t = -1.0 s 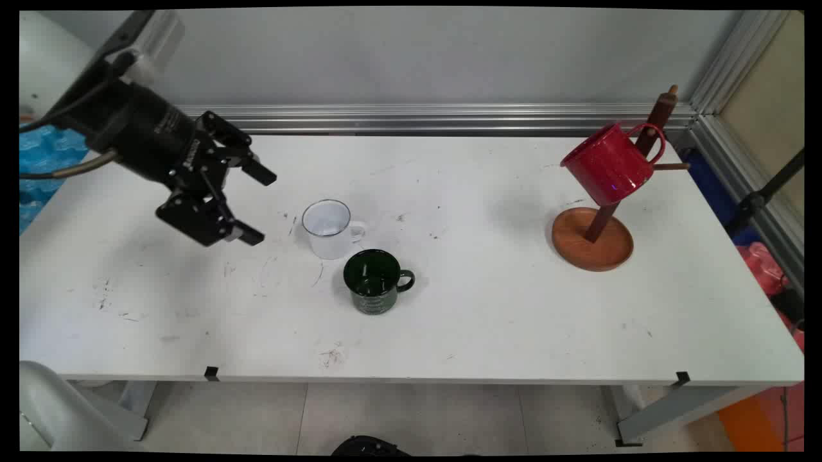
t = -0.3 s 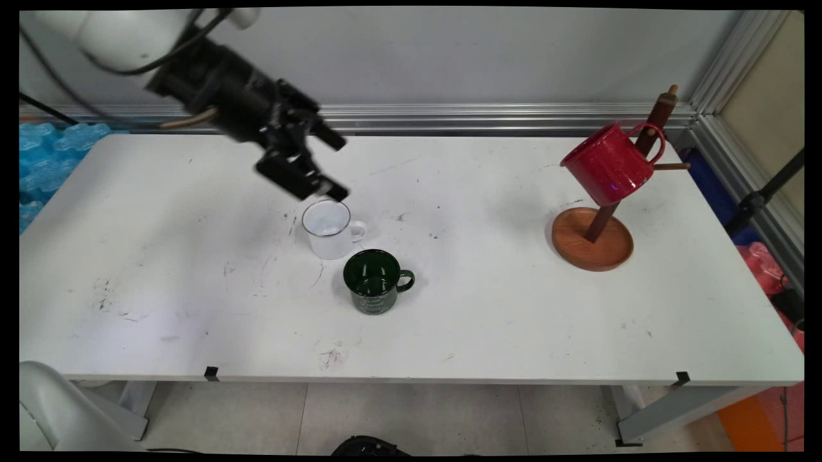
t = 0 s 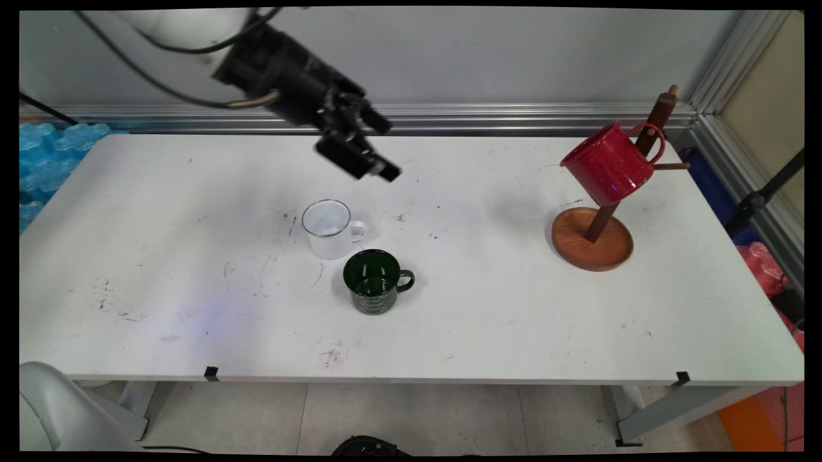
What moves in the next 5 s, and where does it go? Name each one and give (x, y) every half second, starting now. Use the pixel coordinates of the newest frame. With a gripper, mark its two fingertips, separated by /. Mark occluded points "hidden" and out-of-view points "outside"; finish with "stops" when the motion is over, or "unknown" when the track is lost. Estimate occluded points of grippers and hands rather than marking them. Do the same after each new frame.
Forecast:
red mug: (611, 163) (611, 163) (611, 163) (611, 163) (612, 163) (612, 163) (613, 163) (614, 160) (616, 156) (625, 153) (634, 152)
gripper: (397, 175)/(388, 128) (455, 156)/(443, 113) (497, 148)/(487, 107) (529, 147)/(523, 105) (550, 155)/(549, 114) (569, 165)/(572, 124) (587, 176)/(595, 135) (601, 177)/(605, 144) (615, 176)/(613, 154) (616, 178)/(614, 158) (624, 177)/(621, 157)

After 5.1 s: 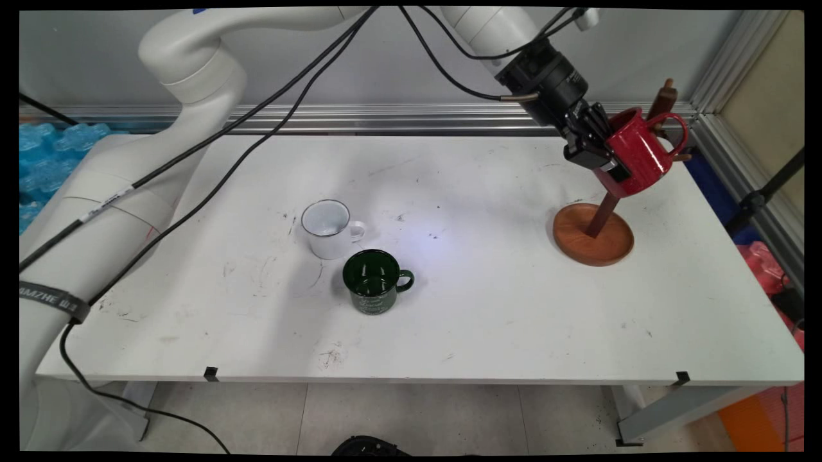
red mug: (636, 151) (633, 145) (622, 144) (600, 152) (570, 160) (529, 147) (489, 135) (453, 127) (425, 126) (401, 131) (393, 158)
gripper: (625, 177)/(622, 157) (622, 171)/(618, 151) (614, 171)/(610, 150) (594, 180)/(591, 160) (564, 190)/(562, 169) (526, 179)/(524, 160) (489, 168)/(487, 150) (453, 160)/(452, 143) (423, 157)/(422, 141) (396, 160)/(396, 145) (384, 186)/(386, 170)

